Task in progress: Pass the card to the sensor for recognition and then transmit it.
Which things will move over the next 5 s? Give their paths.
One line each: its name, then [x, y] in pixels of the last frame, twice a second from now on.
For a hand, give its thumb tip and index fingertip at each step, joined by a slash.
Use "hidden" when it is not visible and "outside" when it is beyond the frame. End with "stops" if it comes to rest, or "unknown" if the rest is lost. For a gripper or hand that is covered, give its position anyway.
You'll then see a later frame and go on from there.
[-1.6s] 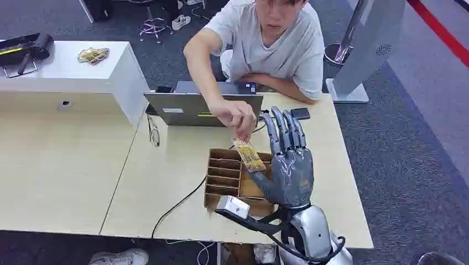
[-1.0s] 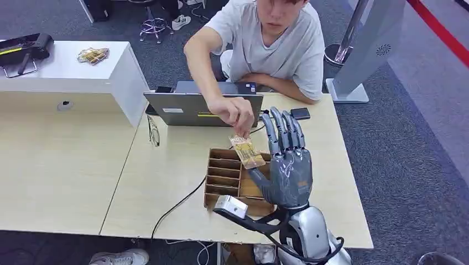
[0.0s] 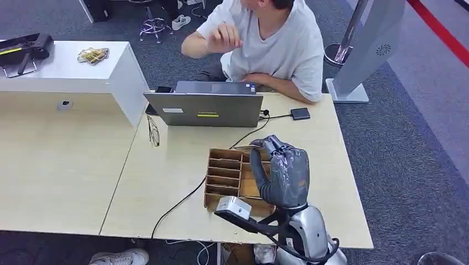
yellow printed card: [247, 147] [254, 160] [261, 171] [272, 181] [281, 200] [285, 215] [290, 218] [296, 214] [301, 213] [304, 213] [307, 214]
robot hand: [255, 150]/[253, 143] [263, 162]/[261, 154] [272, 173]/[271, 165] [282, 183]/[283, 175] [291, 202]/[293, 193] [292, 216]/[297, 207] [296, 219]/[302, 211] [302, 216]/[307, 207] [305, 214]/[310, 206] stops
human hand on the left: [240, 43]/[236, 34] [237, 23]/[234, 16] [234, 8]/[232, 2] [231, 15]/[230, 8] [229, 26]/[228, 20] outside outside outside outside outside outside
human hand on the right: [248, 76]/[241, 81] [251, 76]/[244, 81] [253, 76]/[246, 81] [254, 76]/[247, 81] [255, 76]/[248, 81] stops

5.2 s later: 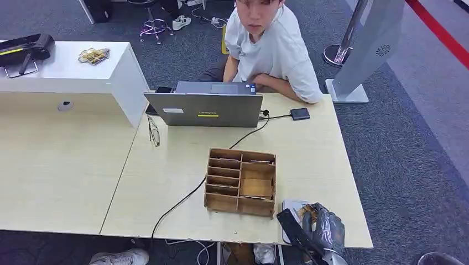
yellow printed card: [308, 214] [310, 207] [312, 201] [314, 197] [315, 193] [315, 187] [318, 180] [334, 172] [318, 163] [280, 157] [259, 159]
robot hand: [308, 214]/[312, 206] [312, 208]/[316, 199] [316, 201]/[320, 193] [318, 198]/[321, 190] [319, 195]/[323, 187] [321, 190]/[324, 182] [327, 185]/[329, 176] [345, 181]/[345, 171] [328, 170]/[329, 159] [287, 161]/[289, 150] [254, 165]/[270, 141]
human hand on the left: outside outside outside outside [222, 31]/[228, 43] [232, 58]/[243, 83] [241, 88]/[258, 126] [244, 99]/[264, 141] [254, 98]/[270, 152] [258, 124]/[260, 159] [250, 147]/[248, 162]

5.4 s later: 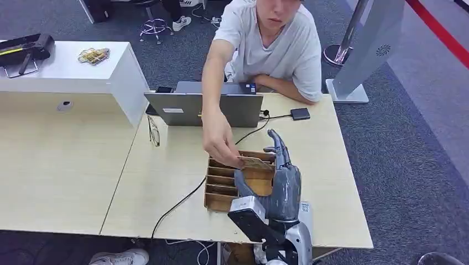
yellow printed card: [254, 163] [228, 49] hidden hidden hidden hidden hidden hidden hidden hidden hidden
black smartphone: [159, 101] [159, 101] [159, 101] [159, 101] [159, 101] [159, 101] [159, 100] [164, 74] [176, 64] stops
robot hand: [238, 172]/[270, 131] [232, 179]/[275, 130] [245, 179]/[274, 130] [244, 181]/[272, 131] [242, 182]/[270, 133] [236, 187]/[265, 137] [227, 195]/[258, 142] [221, 206]/[249, 150] [222, 207]/[249, 158] [234, 206]/[252, 162] [237, 205]/[252, 162]
human hand on the left: [240, 155]/[243, 163] [226, 54]/[231, 59] [189, 70]/[190, 74] [223, 82]/[220, 86] [219, 79]/[216, 83] [185, 76]/[176, 80] [172, 90]/[151, 90] [173, 77]/[152, 64] [178, 62]/[168, 61] [178, 59]/[169, 64] [176, 59]/[168, 66]

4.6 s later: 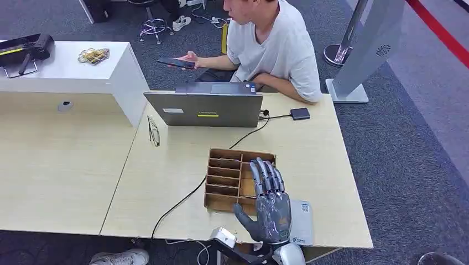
robot hand: [237, 206]/[253, 163] [237, 204]/[252, 162] [233, 198]/[245, 156] [235, 191]/[242, 149] [239, 184]/[244, 142] [245, 180]/[249, 139] [248, 178]/[252, 137] [249, 177]/[253, 135] stops

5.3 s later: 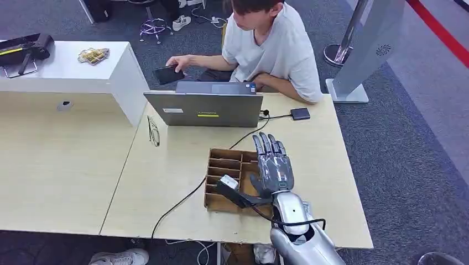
black smartphone: [169, 74] [162, 89] [161, 98] stops
yellow printed card: [262, 162] [262, 162] [262, 162] [262, 162] [262, 161] [264, 160] [262, 160] [260, 153] [259, 150] [256, 147] [250, 141]
robot hand: [252, 176]/[255, 136] [254, 173]/[254, 146] [254, 173]/[255, 143] [256, 173]/[256, 146] [259, 170]/[259, 150] [262, 164]/[261, 155] [261, 163]/[260, 155] [260, 157]/[259, 149] [259, 153]/[259, 146] [257, 150]/[257, 142] [252, 145]/[252, 137]
human hand on the left: [177, 71]/[166, 65] [170, 79]/[155, 82] [169, 85]/[157, 80] [175, 89]/[171, 87] [177, 89]/[173, 89] [177, 89]/[173, 89] [177, 89]/[173, 89] [180, 87]/[174, 89] [185, 62]/[180, 62] [213, 51]/[208, 58] [243, 70]/[232, 89]

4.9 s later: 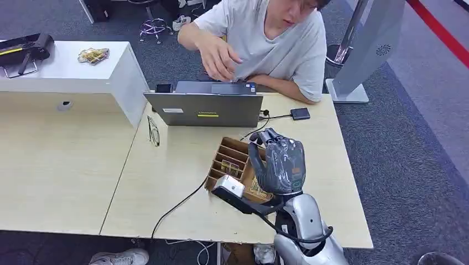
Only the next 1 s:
yellow printed card: [251, 141] [246, 139] [240, 139]
human hand on the left: [241, 61]/[232, 78] [251, 105]/[232, 133] [236, 111]/[238, 147]

